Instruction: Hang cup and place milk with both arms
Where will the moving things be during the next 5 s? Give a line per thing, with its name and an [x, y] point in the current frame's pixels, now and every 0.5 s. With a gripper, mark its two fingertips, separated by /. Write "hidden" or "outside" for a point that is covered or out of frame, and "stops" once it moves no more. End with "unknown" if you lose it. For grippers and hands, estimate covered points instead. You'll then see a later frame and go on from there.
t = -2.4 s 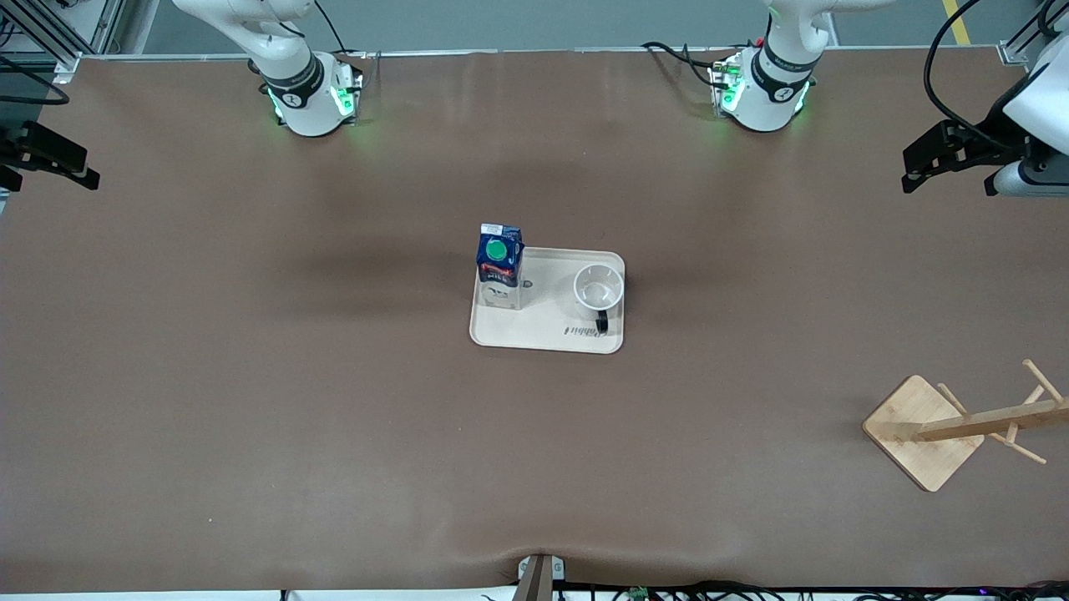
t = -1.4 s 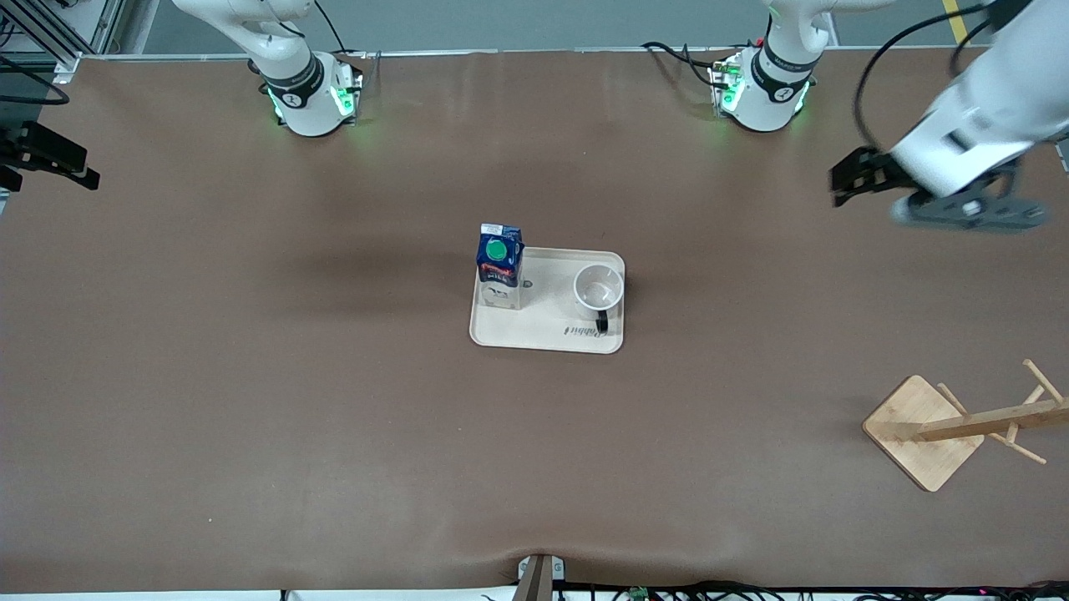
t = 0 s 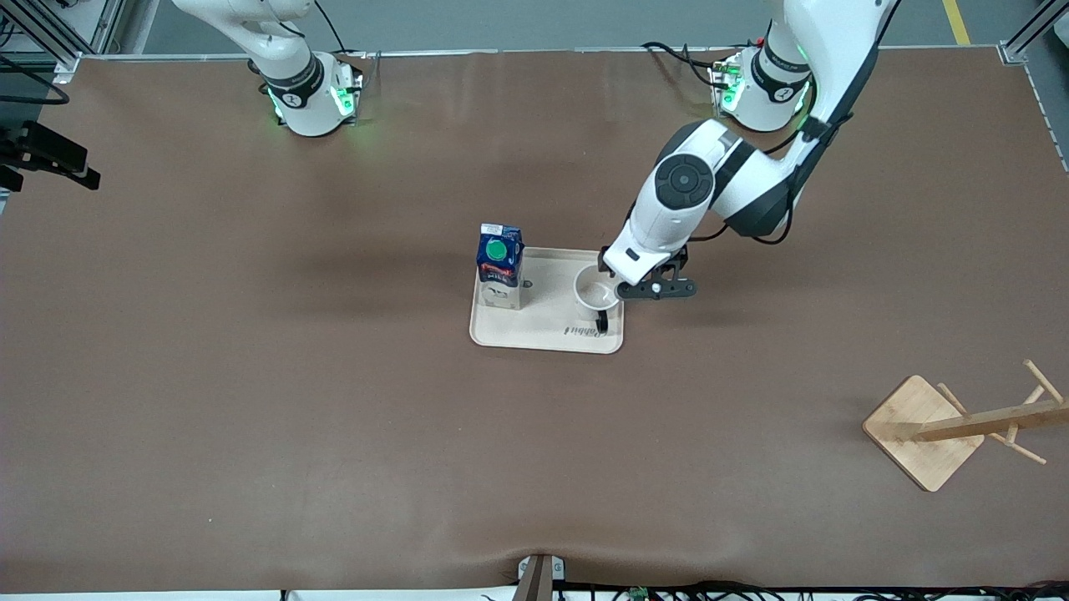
white smiley mug: [598, 290] [598, 290] [598, 290] [606, 298] [646, 301] [763, 291] [880, 280] [958, 269] [991, 286] [1001, 308] [1008, 327]
robot's left gripper: [612, 271]/[656, 270] [598, 284]/[633, 282] [602, 293]/[619, 292] [611, 298]/[613, 298] [655, 302]/[658, 301] [802, 313]/[805, 313] [920, 288]/[923, 289] [998, 276]/[1002, 278] [1029, 301]/[1033, 303] [1044, 326]/[1048, 328] [1046, 341]/[1050, 343]
robot's right gripper: [23, 184]/[95, 183] [23, 184]/[95, 183] [23, 184]/[95, 183] [28, 188]/[99, 186] [47, 205]/[115, 204] [145, 246]/[201, 242] [288, 234]/[344, 239] [438, 213]/[490, 222] [486, 213]/[534, 221] [480, 226]/[527, 236] [475, 243]/[521, 252]

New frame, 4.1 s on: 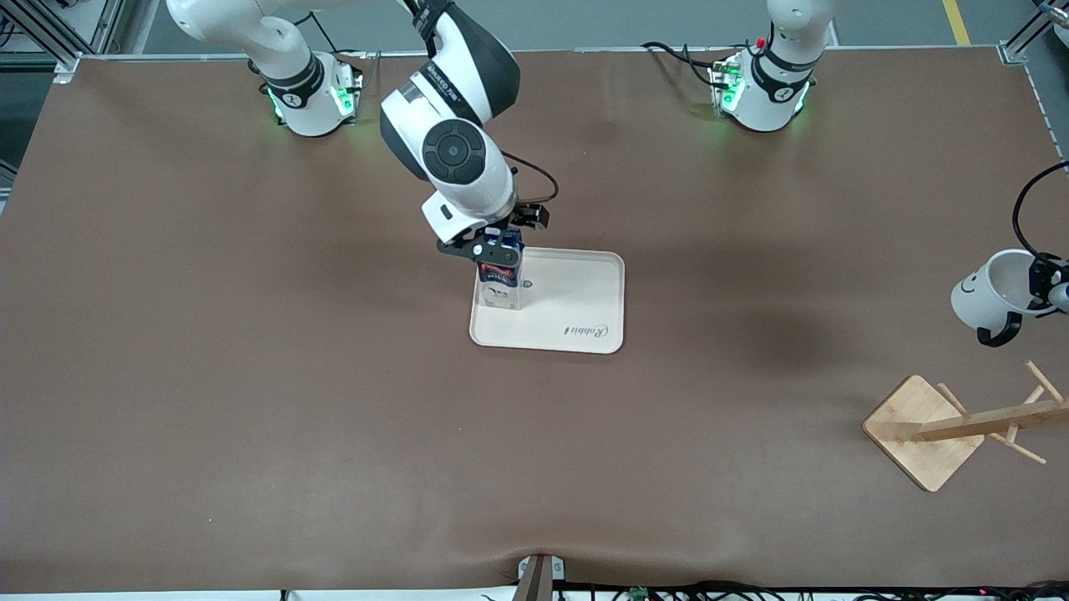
white smiley mug: [996, 294] [1003, 313] [1011, 332] [1011, 346] [1012, 352] [1009, 357] [1009, 364] [1010, 372] [1011, 379] [1024, 369] [1026, 367]
blue and white milk carton: [499, 265] [499, 265] [499, 265] [489, 267] [381, 274] [257, 284] [247, 282] [236, 280] [225, 279] stops
robot's left gripper: [1030, 309]/[1034, 311] [1046, 330]/[1050, 332] [1047, 346]/[1051, 348] [1047, 360]/[1051, 362] [1047, 368]/[1051, 370] [1043, 372]/[1047, 373] [1043, 377]/[1047, 378] [1043, 381]/[1047, 382] [1045, 390]/[1049, 391] [1029, 398]/[1067, 409] [1024, 389]/outside
robot's right gripper: [483, 215]/[531, 224] [482, 232]/[529, 241] [479, 245]/[516, 253] [467, 239]/[501, 247] [347, 249]/[383, 259] [215, 268]/[250, 271] [172, 279]/[203, 279] [184, 277]/[215, 275] [170, 277]/[215, 275] [153, 289]/[201, 286] [134, 302]/[190, 292]

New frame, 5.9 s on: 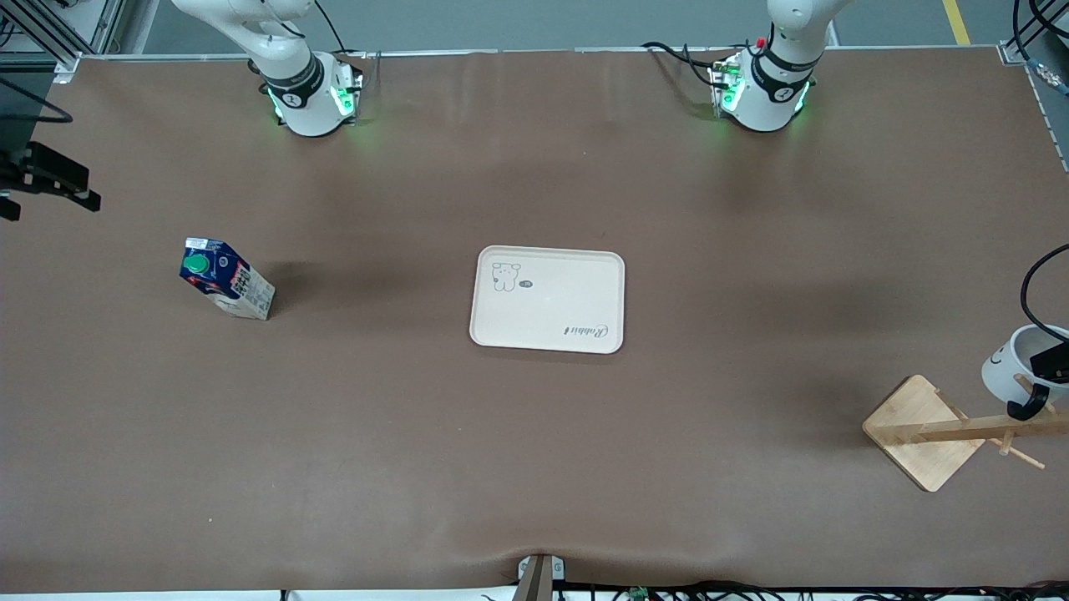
white smiley mug: [1026, 367] [1023, 369] [1017, 373] [1005, 379] stops
robot's left gripper: [1027, 389]/outside [1032, 391]/outside [1029, 388]/outside [1035, 376]/outside [1048, 352]/outside [1067, 303]/outside outside [1057, 236]/outside [1009, 227]/outside [973, 205]/[1052, 210] [918, 190]/[992, 193]
robot's right gripper: [22, 215]/[97, 206] [21, 192]/[91, 189] [46, 198]/[116, 197] stops

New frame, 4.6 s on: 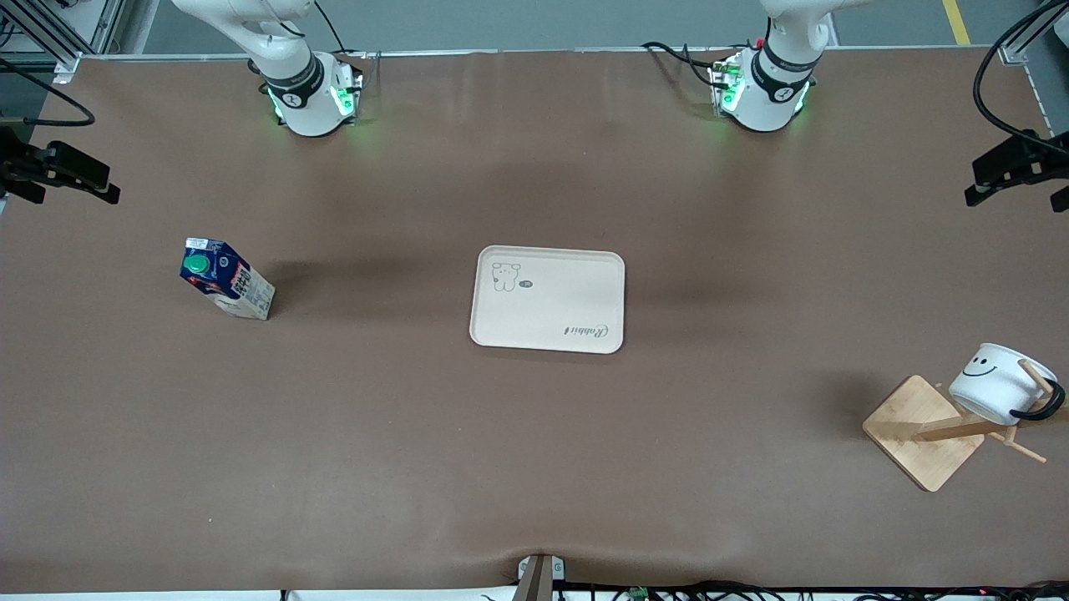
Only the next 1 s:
robot's left gripper: [969, 201]/[1047, 206] [915, 188]/[988, 191] [910, 187]/[979, 190]

